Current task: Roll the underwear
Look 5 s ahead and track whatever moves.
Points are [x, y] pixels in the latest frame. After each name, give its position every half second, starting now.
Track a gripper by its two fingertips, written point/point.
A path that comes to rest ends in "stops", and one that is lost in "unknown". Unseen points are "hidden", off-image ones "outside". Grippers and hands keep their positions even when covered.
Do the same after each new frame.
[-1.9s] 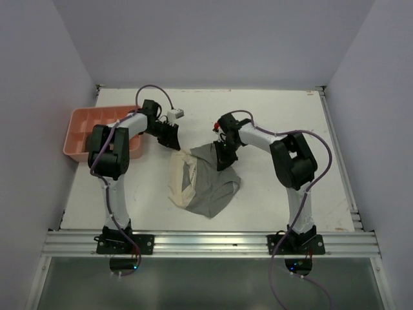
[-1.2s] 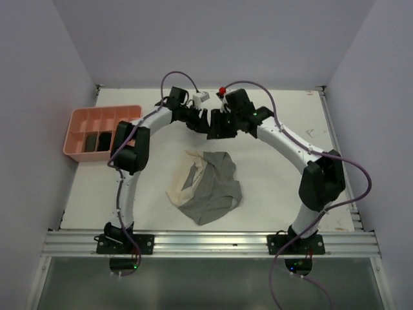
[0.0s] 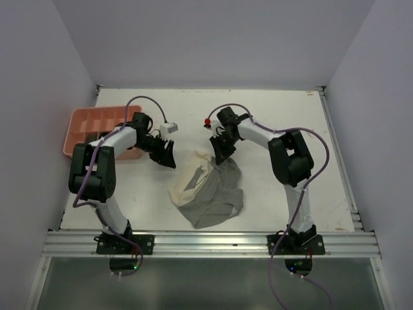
grey underwear with cream waistband: [208, 189] [215, 196] [216, 198] [216, 197] [216, 194] [217, 190] [217, 187] [217, 187] [217, 187] [216, 187] [213, 186]
robot's left gripper: [170, 163]/[176, 166] [174, 154]/[178, 157] [179, 166]/[184, 171] [177, 168]/[183, 173] [178, 182]/[183, 187] [189, 175]/[189, 175] [189, 148]/[192, 152] [191, 155]/[195, 159] [192, 159]/[196, 163] [194, 163]/[194, 163] [186, 157]/[186, 157]
robot's right gripper: [218, 163]/[218, 163] [235, 178]/[238, 179] [223, 141]/[230, 142] [222, 156]/[228, 155] [226, 164]/[226, 164] [236, 166]/[236, 166] [239, 158]/[243, 159] [236, 153]/[238, 153] [233, 165]/[236, 165] [237, 165]/[237, 165] [243, 155]/[244, 155]

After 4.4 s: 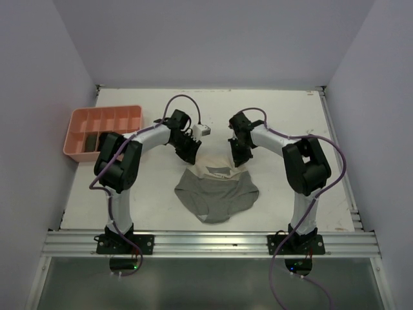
grey underwear with cream waistband: [217, 187] [213, 186] [211, 184] [210, 183] [211, 183] [210, 182] [210, 181] [210, 181] [214, 181] stops
robot's left gripper: [193, 162]/[195, 163] [188, 159]/[188, 159] [187, 154]/[191, 158] [189, 152]/[193, 156] [188, 152]/[192, 155] [186, 152]/[191, 155] [176, 145]/[183, 148] [170, 164]/[176, 167] [176, 168]/[176, 168] [169, 164]/[176, 167] [175, 172]/[180, 177]
robot's right gripper: [237, 165]/[237, 165] [243, 157]/[243, 157] [239, 157]/[241, 157] [228, 154]/[232, 153] [236, 160]/[237, 160] [251, 157]/[252, 157] [240, 162]/[245, 162] [240, 170]/[243, 170] [247, 176]/[247, 176] [250, 177]/[256, 178] [254, 185]/[260, 185]

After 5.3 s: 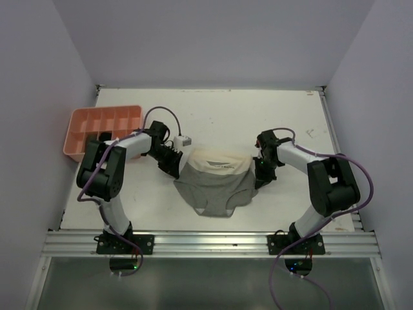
grey underwear with cream waistband: [217, 181] [215, 179] [214, 178] [214, 178] [214, 178] [214, 177] [212, 175] [212, 175] [214, 169] [217, 154] [214, 160]
robot's left gripper: [178, 177]/[178, 177] [171, 161]/[171, 161] [167, 171]/[171, 173] [177, 153]/[182, 155] [185, 153]/[190, 157] [184, 148]/[189, 153] [173, 142]/[179, 146] [185, 141]/[189, 144] [194, 132]/[197, 134] [194, 128]/[198, 133] [204, 170]/[206, 175]
robot's right gripper: [256, 187]/[257, 187] [257, 178]/[257, 178] [252, 182]/[258, 183] [248, 165]/[253, 166] [250, 165]/[250, 165] [250, 165]/[250, 165] [248, 164]/[251, 165] [246, 149]/[246, 149] [245, 150]/[246, 150] [251, 140]/[251, 140] [251, 154]/[251, 154]

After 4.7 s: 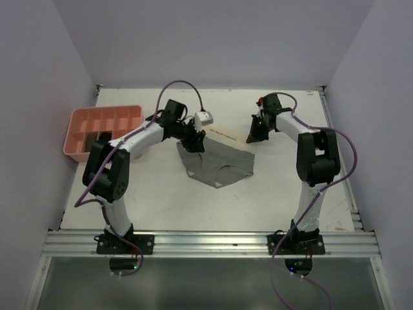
grey underwear with cream waistband: [217, 154] [213, 163] [210, 166] [211, 169] stops
robot's left gripper: [201, 144]/[204, 151] [200, 171]/[201, 177] [181, 139]/[184, 147] [193, 144]/[197, 148] [204, 142]/[208, 146] [202, 155]/[205, 162] [220, 171]/[220, 179] [240, 177]/[239, 186] [243, 194]/[242, 199] [243, 200]/[242, 203] [245, 180]/[242, 191]
robot's right gripper: [248, 142]/[248, 142] [251, 165]/[251, 165] [235, 139]/[236, 139] [228, 150]/[229, 150] [239, 161]/[240, 161] [238, 145]/[240, 145] [239, 139]/[240, 140] [239, 141]/[240, 141] [239, 140]/[239, 140] [237, 137]/[238, 137] [237, 134]/[239, 135]

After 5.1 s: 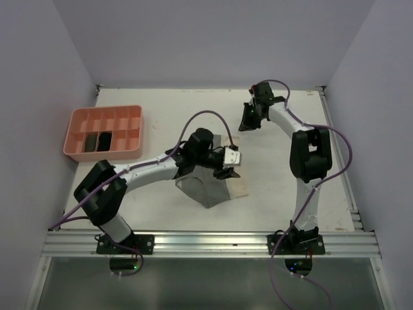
robot's left gripper: [240, 165]/[240, 175] [202, 154]/[206, 159] [201, 158]/[204, 162] [200, 158]/[204, 162] [200, 158]/[204, 162] [199, 147]/[203, 152] [219, 133]/[223, 136] [227, 136]/[231, 139] [226, 133]/[232, 138] [198, 138]/[203, 144] [189, 158]/[193, 161]
robot's right gripper: [240, 130]/[241, 130] [235, 144]/[236, 144] [234, 157]/[238, 158] [240, 158]/[240, 158] [249, 151]/[254, 152] [238, 166]/[239, 166] [242, 180]/[243, 180] [245, 191]/[245, 191] [239, 184]/[241, 184] [238, 161]/[239, 161] [240, 168]/[241, 168]

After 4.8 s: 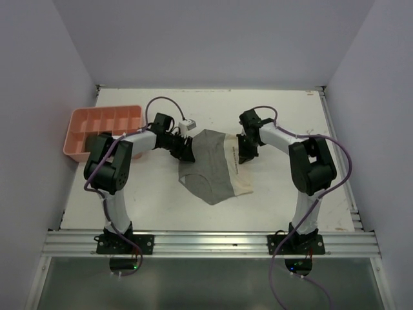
robot's left gripper: [190, 157]/[195, 161] [191, 156]/[194, 162] [198, 120]/[203, 125] [200, 128]/[205, 131] [200, 128]/[204, 131] [200, 129]/[204, 133] [200, 130]/[204, 133] [201, 132]/[204, 134] [203, 132]/[203, 132] [203, 127]/[206, 130] [202, 127]/[207, 131]
robot's right gripper: [240, 162]/[241, 163] [236, 162]/[239, 162] [236, 133]/[240, 133] [236, 139]/[238, 139] [237, 127]/[241, 128] [234, 137]/[241, 136] [232, 134]/[238, 132] [230, 137]/[235, 134] [234, 135]/[234, 135] [231, 130]/[238, 126] [233, 137]/[239, 132]

